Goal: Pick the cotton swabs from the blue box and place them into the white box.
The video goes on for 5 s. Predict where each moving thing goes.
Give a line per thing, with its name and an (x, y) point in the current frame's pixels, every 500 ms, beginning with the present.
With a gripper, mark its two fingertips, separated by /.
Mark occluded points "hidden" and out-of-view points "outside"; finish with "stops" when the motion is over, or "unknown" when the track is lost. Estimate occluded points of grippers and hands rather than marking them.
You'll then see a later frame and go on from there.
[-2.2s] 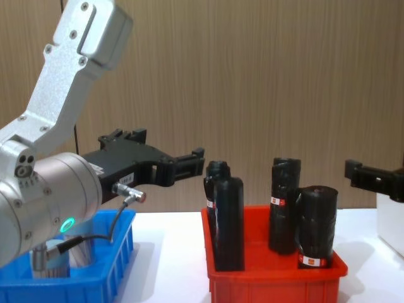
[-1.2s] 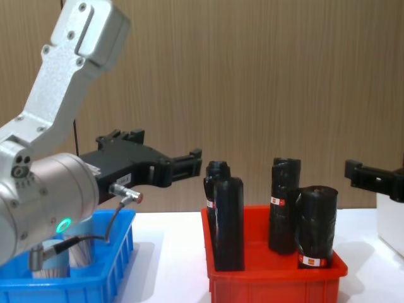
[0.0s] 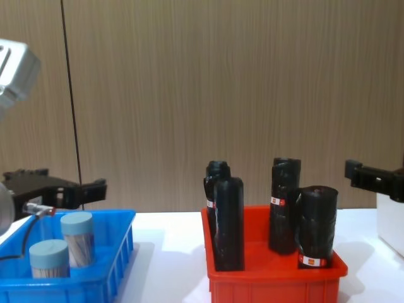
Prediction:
clear swab jar with light blue lid: (51, 268) (51, 268) (51, 268) (51, 267) (52, 266) (56, 257) (68, 226) (90, 191) (113, 175) (125, 177) (137, 180)
left gripper: (102, 189)/(44, 177) (81, 206)/(22, 199) (76, 227)/(18, 223) (79, 244)/(25, 241) (81, 254)/(39, 250) (82, 248)/(64, 243) (93, 215)/(75, 210) (115, 181)/(96, 175) (136, 163)/(118, 159) (146, 163)/(130, 160) (155, 164)/(142, 161)

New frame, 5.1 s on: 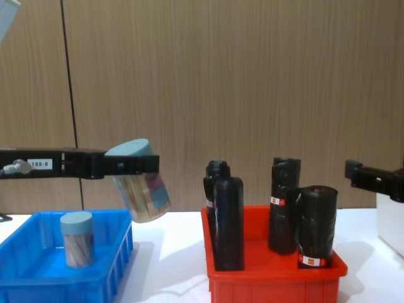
clear swab jar with light blue lid: (139, 181) (163, 178) (186, 180) (203, 193) (207, 197) stops
left gripper: (157, 164)/(144, 161) (179, 161)/(168, 159) (201, 162)/(192, 160) (221, 176)/(211, 172) (225, 181)/(216, 175) (227, 183)/(217, 176) stops
right gripper: (348, 170)/(403, 159) (348, 170)/(403, 159) (348, 170)/(403, 159) (348, 170)/(403, 159) (339, 171)/(395, 158) (320, 177)/(369, 162) (295, 194)/(337, 173) (269, 207)/(308, 182) (244, 216)/(282, 189) (220, 225)/(257, 195) (199, 229)/(234, 198)

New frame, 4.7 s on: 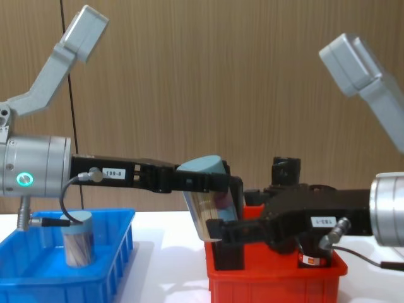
clear swab jar with light blue lid: (208, 198) (208, 198) (207, 199) (205, 199) (205, 195) (268, 179) (331, 162) hidden hidden hidden hidden
left gripper: (228, 183)/(217, 177) (228, 183)/(217, 177) (228, 183)/(217, 177) (228, 184)/(216, 176) (230, 185)/(213, 175) (230, 185)/(210, 175) stops
right gripper: (210, 229)/(247, 198) (194, 229)/(229, 198) (186, 226)/(214, 200) (187, 221)/(205, 202) (187, 217)/(202, 202) (249, 200)/(265, 187) (310, 182)/(327, 172) outside outside outside outside

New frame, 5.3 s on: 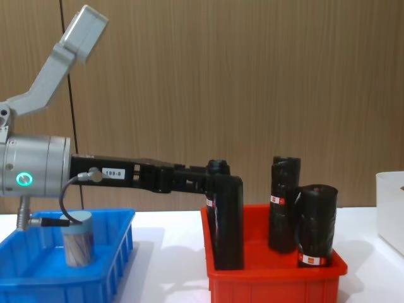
left gripper: (230, 186)/(207, 174) (231, 193)/(202, 178) (233, 199)/(195, 179) (229, 197)/(186, 174) (224, 188)/(173, 164) (218, 177)/(158, 152) (206, 166)/(147, 142) (200, 162)/(142, 138) stops
right gripper: outside outside (395, 183)/(403, 173) (371, 181)/(403, 170) (358, 176)/(403, 165) (348, 170)/(403, 159) (348, 170)/(403, 159) (346, 171)/(403, 160) (337, 178)/(392, 167) (320, 191)/(376, 180) (305, 205)/(363, 194)

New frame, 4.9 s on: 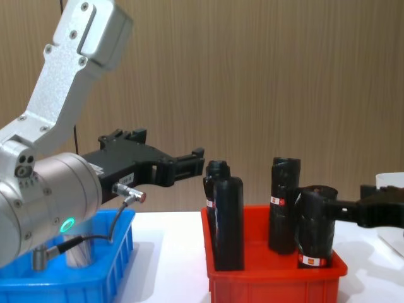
black garbage bag roll: (315, 239) (314, 238) (313, 237) (314, 238) (313, 238) (309, 232) (318, 196) (356, 141) (385, 117) hidden hidden
right gripper: (306, 203)/(364, 193) (302, 212)/(359, 200) (299, 219)/(351, 206) (297, 218)/(335, 204) (294, 216)/(318, 203) (290, 206)/(302, 196) (299, 166)/(312, 158) (336, 112)/(350, 107) (365, 88)/(379, 84) outside outside

